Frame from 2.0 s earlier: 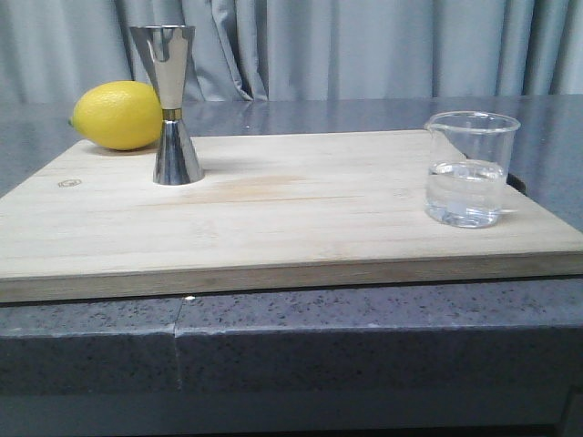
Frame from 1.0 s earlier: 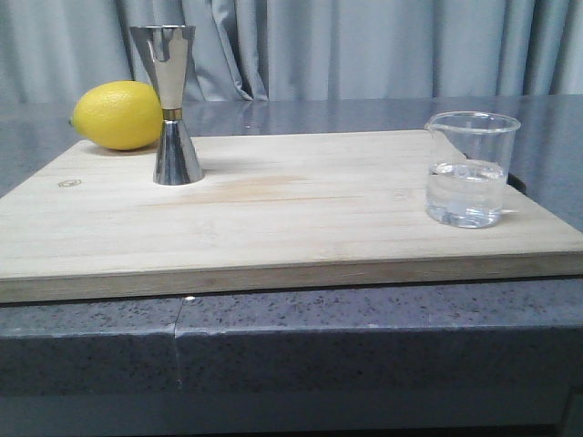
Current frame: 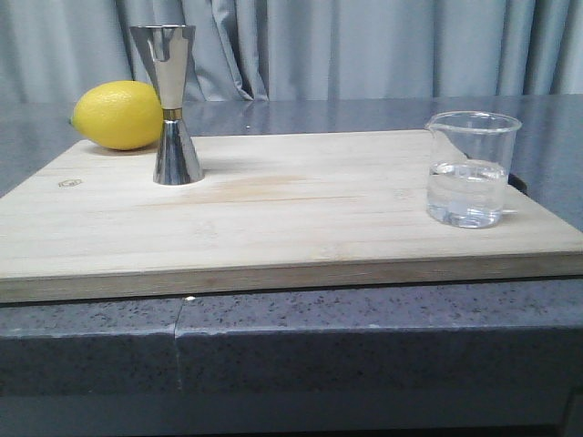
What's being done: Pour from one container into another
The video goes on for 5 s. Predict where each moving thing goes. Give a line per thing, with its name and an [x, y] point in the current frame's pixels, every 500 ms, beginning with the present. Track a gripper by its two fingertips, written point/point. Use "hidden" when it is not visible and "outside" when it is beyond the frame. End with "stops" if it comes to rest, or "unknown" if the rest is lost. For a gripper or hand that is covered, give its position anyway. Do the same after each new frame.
steel double-cone jigger: [169, 105] [169, 105] [169, 105] [169, 105] [169, 105] [169, 105] [169, 105] [176, 104] [192, 101] [192, 36] [182, 33]
robot's left gripper: outside outside outside outside/[25, 16] [104, 79]/[156, 67] [152, 108]/[200, 102] [179, 116]/[224, 112] [192, 116]/[211, 114] [213, 107]/[224, 107] [205, 34]/[216, 31] [196, 31]/[207, 29]
robot's right gripper: outside outside outside outside outside outside outside outside outside [517, 179]/outside [457, 169]/[527, 147]

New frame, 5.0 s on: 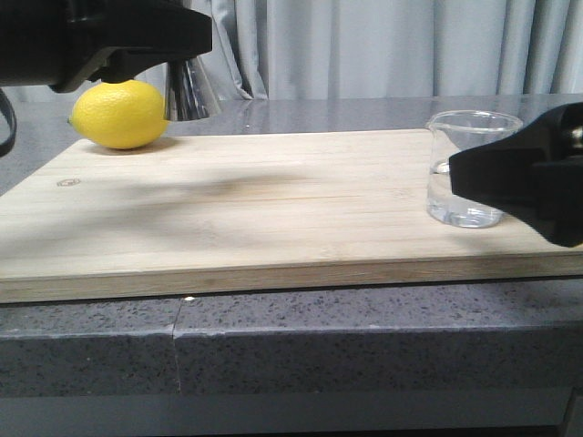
steel double-cone jigger: [182, 33] [182, 33] [182, 34] [183, 36] [193, 65] [204, 75] [212, 76] [216, 83] stops
small clear glass beaker: [470, 169] [471, 169] [471, 169] [466, 156] [363, 24] hidden hidden hidden hidden hidden hidden
robot's left gripper: [196, 31]/[207, 29] [196, 31]/[207, 29] [196, 31]/[207, 29] [197, 37]/[208, 34] [211, 66]/[221, 65] [222, 76]/[232, 75] [231, 76]/[240, 75] [235, 84]/[243, 84] stops
robot's right gripper: [457, 169]/[527, 147] [430, 168]/[499, 145] [421, 175]/[471, 157] [416, 158]/[463, 142] [323, 17]/[370, 7] outside outside outside outside outside outside

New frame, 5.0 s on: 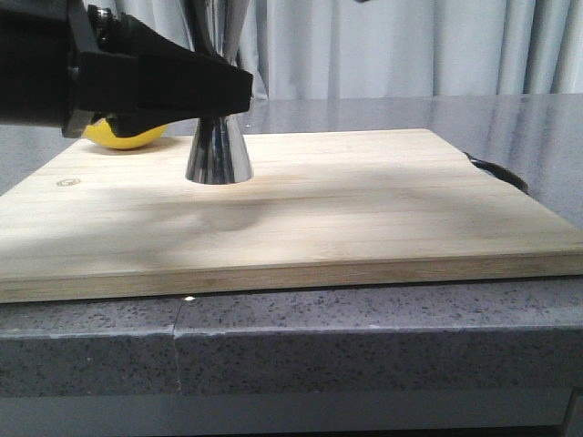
small clear glass beaker: hidden hidden hidden hidden hidden hidden hidden [390, 15] [379, 74] [368, 121] [365, 129]
robot's right gripper: outside outside outside outside outside outside outside outside [357, 90]/[392, 81] [337, 131]/[371, 125] [336, 133]/[370, 124]

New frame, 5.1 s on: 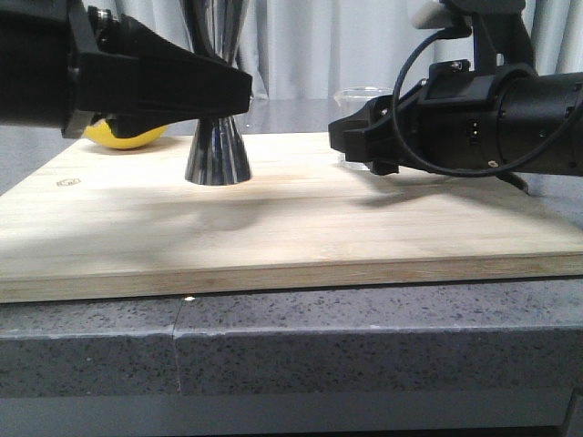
steel double-cone jigger: [217, 86] [199, 79] [180, 73] [190, 80] [207, 89] [218, 97] [222, 102] [226, 107] stops
robot's left gripper: [235, 86]/[244, 87] [232, 93]/[241, 94] [200, 73]/[209, 73] [214, 84]/[223, 84] [233, 103]/[242, 103] [234, 101]/[243, 102] [238, 109]/[247, 111] [247, 114]/[255, 116] [247, 115]/[255, 117] [240, 118]/[264, 123] [233, 131]/[261, 136]
robot's right gripper: [334, 134]/[372, 125] [343, 111]/[392, 98] [394, 53]/[449, 38] outside outside outside outside outside outside outside outside

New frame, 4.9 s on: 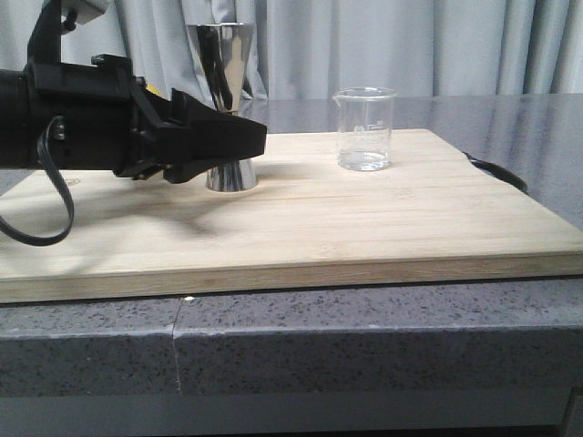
robot's left gripper: [234, 131]/[262, 136] [193, 110]/[222, 121] outside outside stops

